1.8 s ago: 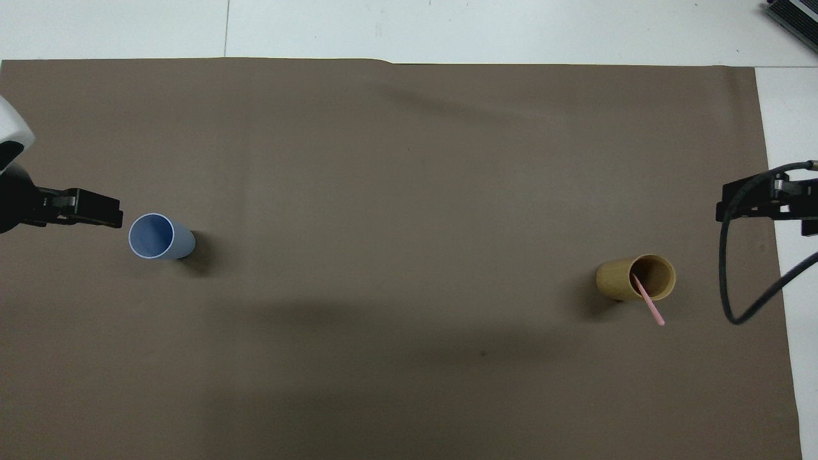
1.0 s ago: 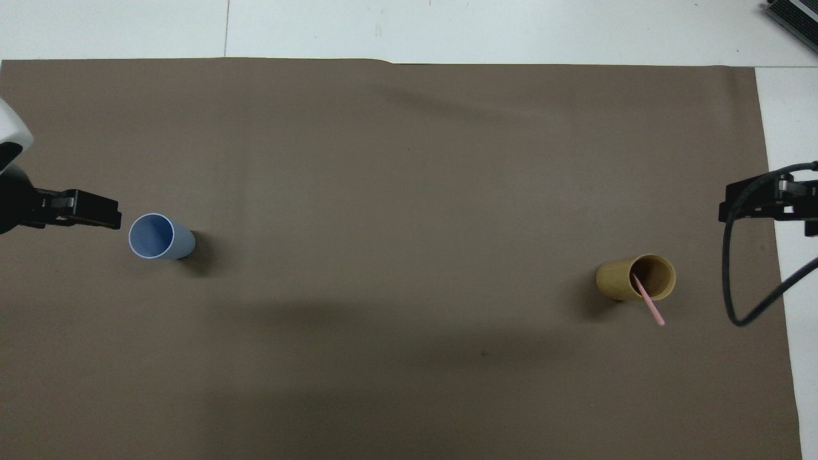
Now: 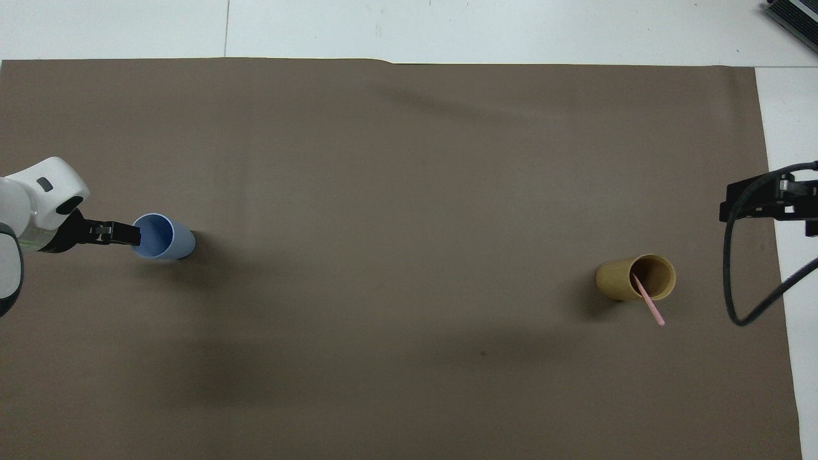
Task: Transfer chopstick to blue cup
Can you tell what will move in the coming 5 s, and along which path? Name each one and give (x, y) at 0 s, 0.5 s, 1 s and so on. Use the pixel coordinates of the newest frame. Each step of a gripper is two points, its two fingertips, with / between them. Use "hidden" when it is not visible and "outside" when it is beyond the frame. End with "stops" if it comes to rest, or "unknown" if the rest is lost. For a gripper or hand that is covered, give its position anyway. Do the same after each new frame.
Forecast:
blue cup: (161, 236) (161, 236) (160, 239) (166, 235) (231, 237) (309, 247) (348, 255) stops
robot's left gripper: (133, 238)/(81, 236) (147, 237)/(101, 236) (142, 240)/(129, 240) (137, 235)/(134, 235) (208, 234)/(205, 234) (313, 255)/(311, 255) (329, 255)/(327, 256) (344, 254)/(316, 258) (326, 248)/(270, 250) (200, 231)/(138, 228) (147, 229)/(77, 226)
robot's right gripper: (807, 226)/(727, 213) (809, 227)/(728, 213) (810, 228)/(729, 214) (811, 230)/(730, 216) (811, 230)/(730, 216) (811, 231)/(729, 217) (810, 231)/(729, 217) (811, 231)/(729, 217) (809, 233)/(728, 219) (766, 264)/(693, 252) (717, 305)/(653, 295)

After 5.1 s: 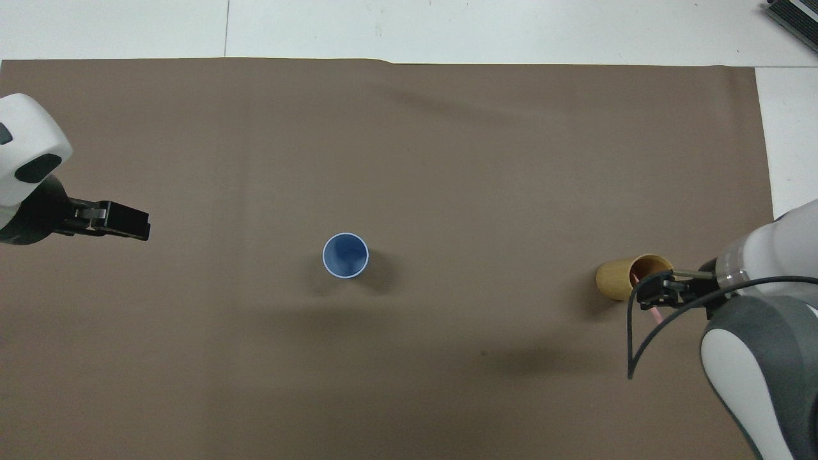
pink chopstick: (645, 294) (645, 294) (641, 291) (647, 275) (657, 281) (686, 288) (636, 291) (529, 284) (426, 274) (343, 270) (334, 263)
robot's left gripper: (143, 230)/(73, 227) (113, 234)/(42, 229) stops
robot's right gripper: (707, 312)/(645, 302) (682, 321)/(637, 315) (661, 320)/(654, 319) (671, 310)/(666, 309) (691, 318)/(685, 317) (730, 330)/(724, 329) (676, 334)/(671, 330) (537, 312)/(533, 307) (429, 289)/(425, 281) (336, 284)/(333, 277) (317, 272)/(315, 266)

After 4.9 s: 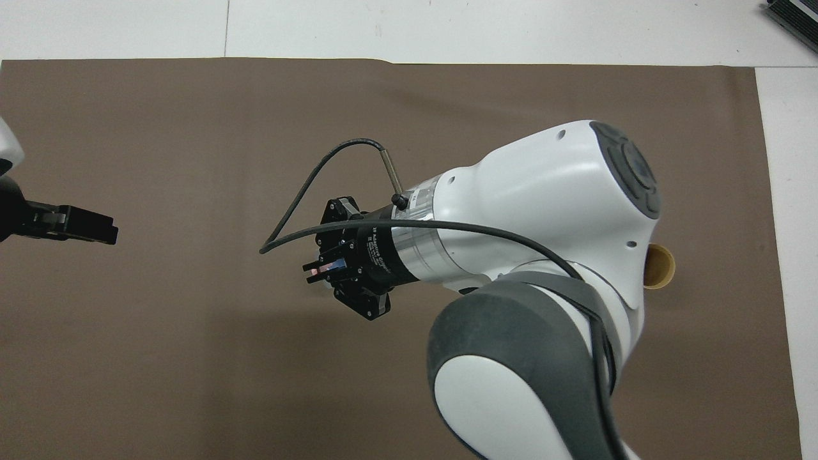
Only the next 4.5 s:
robot's right gripper: (314, 275)/(311, 269) (332, 256)/(330, 250) (331, 261)/(329, 255) (333, 264)/(331, 259) (337, 264)/(335, 258) (346, 274)/(335, 242) (385, 258)/(357, 205) (517, 233)/(468, 195) (661, 232)/(596, 215) (730, 229)/(656, 216)

